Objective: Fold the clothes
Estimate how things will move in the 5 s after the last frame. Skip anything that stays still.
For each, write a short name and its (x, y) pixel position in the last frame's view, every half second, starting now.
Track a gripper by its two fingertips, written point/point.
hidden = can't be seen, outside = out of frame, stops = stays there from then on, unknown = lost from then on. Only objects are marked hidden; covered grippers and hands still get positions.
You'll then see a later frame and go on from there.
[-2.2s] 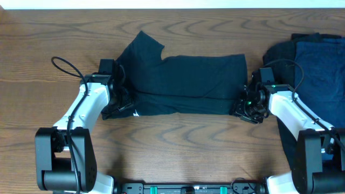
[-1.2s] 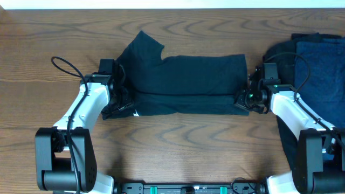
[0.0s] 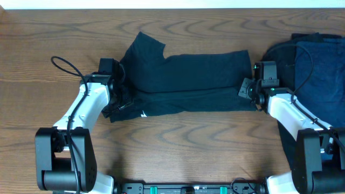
dark teal T-shirt: (180, 82) (180, 82) (180, 82) (180, 82) (180, 82) (180, 87) (184, 92) stops
robot's left gripper: (113, 108)/(128, 100) (113, 106)/(129, 99) (119, 104)/(123, 103) (120, 104)/(121, 104) (122, 110)/(122, 110) (119, 116)/(120, 116) (118, 121)/(119, 121) stops
robot's right gripper: (244, 87)/(248, 88) (236, 84)/(255, 88) (238, 97)/(249, 99) (242, 102)/(242, 102) (240, 103)/(240, 103) (242, 115)/(242, 115) (244, 129)/(244, 129) (244, 117)/(246, 117) (244, 107)/(246, 108) (244, 94)/(251, 97) (233, 82)/(235, 82)

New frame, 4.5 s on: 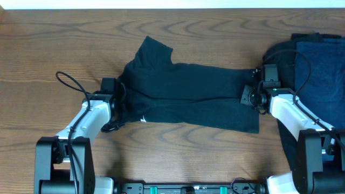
robot's right gripper: (244, 94)/(251, 97) (233, 82)/(235, 82) (206, 104)/(206, 104) (204, 111)/(204, 111) (202, 105)/(203, 104) (203, 93)/(204, 92) (189, 97)/(189, 97) (178, 106)/(178, 106) (176, 108)/(176, 108) (173, 103)/(173, 103) (173, 94)/(174, 93)

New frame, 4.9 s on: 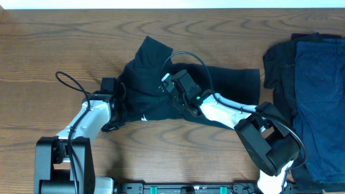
dark teal T-shirt: (184, 92) (184, 92) (183, 92) (183, 92) (182, 92) (175, 93) stops
robot's left gripper: (118, 121)/(119, 121) (118, 120)/(119, 120) (113, 88)/(114, 88) (127, 69)/(128, 68) (126, 83)/(126, 83) (118, 89)/(118, 89) (109, 55)/(124, 50) (116, 28)/(134, 28) (122, 40)/(138, 42) (125, 46)/(139, 49) (125, 48)/(136, 50)
robot's right gripper: (173, 95)/(173, 95) (181, 83)/(185, 80) (242, 77)/(254, 77) (253, 83)/(280, 88) stops

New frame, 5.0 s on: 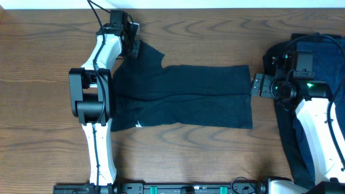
robot's left gripper: (125, 48)/(136, 50) (119, 52)/(130, 53) (121, 52)/(134, 52) (125, 53)/(137, 53) (130, 54)/(131, 54) (127, 44)/(127, 44) (127, 46)/(127, 46) (127, 46)/(127, 46) (126, 46)/(127, 46) (126, 47)/(127, 47) (126, 51)/(126, 51)
robot's right gripper: (253, 83)/(280, 88) (253, 83)/(280, 88) (253, 83)/(280, 88) (253, 83)/(280, 88) (253, 83)/(280, 88) (253, 81)/(280, 86) (253, 77)/(270, 80) (248, 56)/(264, 58) (235, 65)/(249, 64) (238, 64)/(244, 64) (241, 67)/(241, 67)

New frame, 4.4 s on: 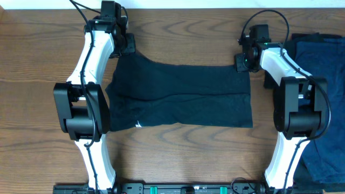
dark teal T-shirt: (175, 94) (176, 98) (178, 103) (178, 107) (178, 109) stops
robot's left gripper: (126, 47)/(127, 46) (126, 49)/(127, 49) (121, 58)/(122, 58) (122, 91)/(122, 91) (124, 109)/(124, 109) (120, 113)/(120, 112) (108, 115)/(124, 112) (122, 99)/(122, 99) (129, 103)/(130, 103) stops
robot's right gripper: (237, 65)/(247, 64) (240, 65)/(240, 65) (248, 71)/(248, 71) (249, 97)/(249, 97) (247, 115)/(247, 115) (247, 117)/(247, 117) (245, 115)/(252, 116) (233, 97)/(236, 97) (197, 104)/(197, 104) (195, 111)/(195, 111) (197, 119)/(197, 119)

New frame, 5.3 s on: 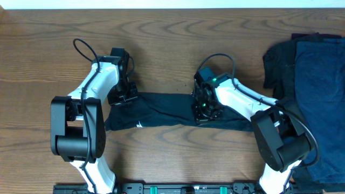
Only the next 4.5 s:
robot's right gripper: (198, 124)/(198, 124) (192, 123)/(193, 123) (180, 113)/(180, 113) (182, 109)/(182, 109) (176, 124)/(177, 123) (170, 118)/(170, 118) (163, 114)/(163, 114) (168, 119)/(169, 118) (213, 109)/(213, 109) (236, 116)/(236, 116)

